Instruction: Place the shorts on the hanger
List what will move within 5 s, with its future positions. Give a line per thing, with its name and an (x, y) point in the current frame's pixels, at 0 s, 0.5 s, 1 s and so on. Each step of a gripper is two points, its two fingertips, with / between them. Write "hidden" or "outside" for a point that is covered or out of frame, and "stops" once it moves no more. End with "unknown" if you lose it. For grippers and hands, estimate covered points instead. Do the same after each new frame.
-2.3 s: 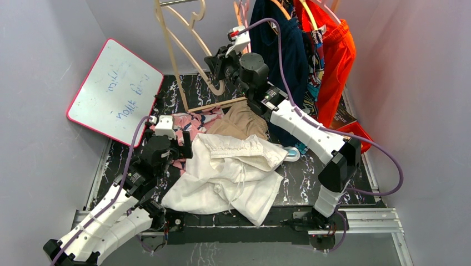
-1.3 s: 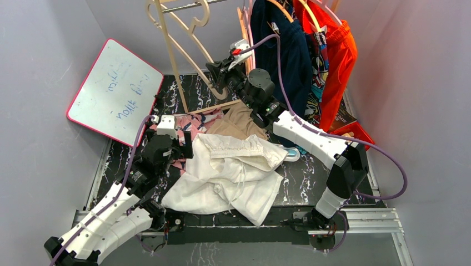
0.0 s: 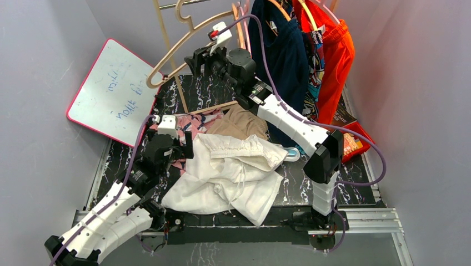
robot's left gripper: (167, 140)/(191, 141) (153, 124)/(180, 123) (155, 97)/(183, 95) (144, 77)/(168, 70) (156, 65)/(177, 60) (169, 68)/(185, 66) (175, 66)/(185, 65) (177, 66)/(184, 65) stops
robot's right gripper: (185, 57)/(201, 49) (205, 52)/(222, 42) (215, 69)/(231, 60) (217, 67)/(232, 58) (203, 55)/(220, 46) (195, 46)/(213, 37) (195, 50)/(206, 45) (199, 47)/(199, 47) (199, 47)/(199, 47) (201, 50)/(201, 50) (216, 54)/(216, 54)

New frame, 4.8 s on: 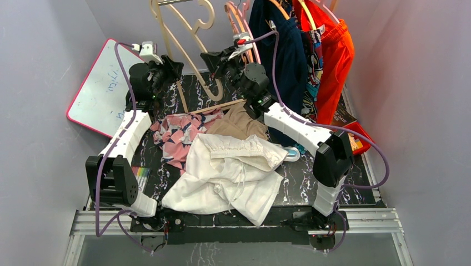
beige plastic hanger: (191, 44) (212, 50) (228, 70) (239, 92) (249, 114) (250, 132) (248, 152) (248, 162) (253, 160) (254, 156) (254, 151)
robot's left gripper: (176, 64)/(183, 64) (177, 60)/(183, 60) (175, 49)/(181, 49) (169, 43)/(176, 42) (156, 75)/(176, 69) (187, 109)/(201, 124) (216, 134)/(217, 155) (221, 147)/(221, 155) (226, 144)/(226, 151) (229, 140)/(229, 146) (230, 142)/(230, 145)
robot's right gripper: (203, 52)/(203, 52) (228, 60)/(228, 60) (246, 82)/(246, 82) (266, 110)/(266, 110) (266, 121)/(266, 121) (267, 145)/(267, 145) (267, 161)/(267, 161) (264, 163)/(264, 163) (254, 159)/(257, 146) (257, 161)/(261, 149) (251, 148)/(254, 140)

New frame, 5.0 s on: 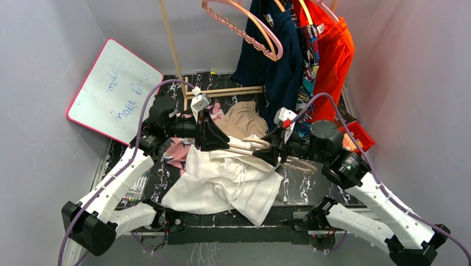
beige plastic hanger: (254, 152) (252, 175) (252, 197) (252, 197) (252, 197) (252, 194) (253, 182) (258, 168) (256, 173) (248, 181) (243, 186)
robot's left gripper: (229, 141)/(230, 146) (230, 142)/(230, 143) (221, 143)/(229, 156) (203, 142)/(219, 151) (195, 144)/(213, 151) (194, 145)/(212, 151) (192, 138)/(211, 145) (182, 121)/(201, 141) (197, 120)/(209, 152) (206, 115)/(213, 147) (208, 126)/(213, 155)
robot's right gripper: (252, 152)/(257, 141) (250, 142)/(251, 140) (257, 161)/(262, 153) (241, 208)/(246, 199) (238, 206)/(245, 196) (238, 209)/(243, 202) (238, 199)/(240, 196) (244, 178)/(246, 175) (250, 176)/(251, 173) (241, 187)/(242, 183) (236, 190)/(237, 187)

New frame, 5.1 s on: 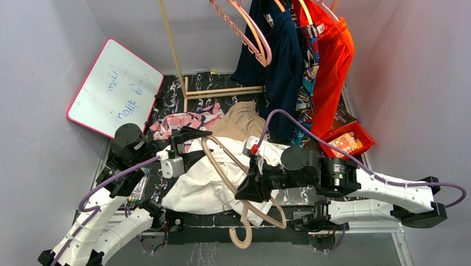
beige plastic hanger: (242, 187) (242, 193) (247, 190) (250, 163) (246, 157) (245, 151) (240, 134) (230, 126) (222, 119) (219, 120) (215, 110)
robot's left gripper: (213, 135)/(215, 150) (214, 140)/(214, 144) (216, 144)/(216, 148) (209, 136)/(211, 139) (199, 138)/(201, 141) (198, 136)/(201, 139) (199, 133)/(200, 135) (191, 135)/(192, 137) (171, 132)/(172, 134) (171, 136)/(173, 138) (175, 119)/(177, 120)
robot's right gripper: (235, 194)/(235, 191) (236, 197)/(237, 194) (239, 184)/(245, 169) (276, 160)/(286, 149) (282, 159)/(291, 148) (281, 164)/(289, 150) (273, 163)/(283, 149) (269, 163)/(279, 148) (251, 157)/(262, 141) (243, 143)/(256, 123) (236, 129)/(246, 115)

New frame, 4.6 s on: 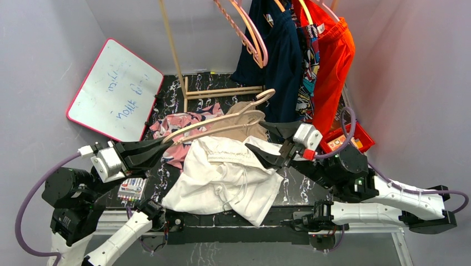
beige plastic hanger: (219, 122) (214, 107) (222, 95) (237, 117) (248, 133) (254, 138) (257, 138) (261, 136) (264, 127) (266, 119) (265, 147)
robot's left gripper: (172, 136)/(173, 138) (175, 119)/(177, 121) (188, 104)/(190, 106) (196, 123)/(197, 125) (198, 131)/(199, 133) (206, 129)/(206, 130) (205, 122)/(208, 129) (192, 110)/(209, 131) (178, 108)/(200, 124) (184, 98)/(206, 113) (216, 116)/(221, 148)
robot's right gripper: (244, 143)/(256, 123) (236, 129)/(246, 115) (264, 111)/(273, 104) (267, 120)/(271, 107) (268, 129)/(271, 115) (272, 137)/(272, 125) (271, 137)/(271, 126) (270, 129)/(272, 120) (274, 108)/(279, 104) (260, 109)/(267, 105) (261, 143)/(266, 134)

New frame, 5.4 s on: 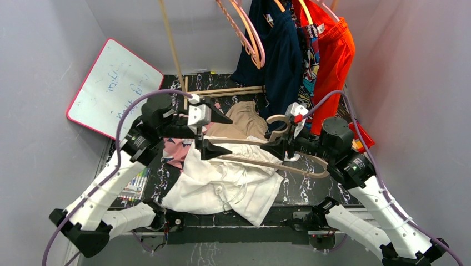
beige plastic hanger: (263, 152) (266, 152) (264, 152) (260, 151) (258, 155) (260, 156) (264, 156) (277, 153) (291, 149) stops
robot's left gripper: (233, 123)/(232, 152) (240, 135)/(240, 149) (242, 144)/(242, 145) (235, 144)/(235, 145) (231, 152)/(231, 154) (231, 153)/(231, 155) (232, 143)/(231, 159) (201, 127)/(217, 149) (204, 155)/(220, 161) (201, 157)/(218, 162) (201, 158)/(216, 167)
robot's right gripper: (260, 145)/(264, 136) (261, 145)/(265, 136) (261, 146)/(265, 136) (267, 154)/(275, 135) (263, 153)/(266, 142) (259, 153)/(259, 146) (258, 147)/(258, 147) (283, 127)/(283, 127) (287, 132)/(287, 132) stops

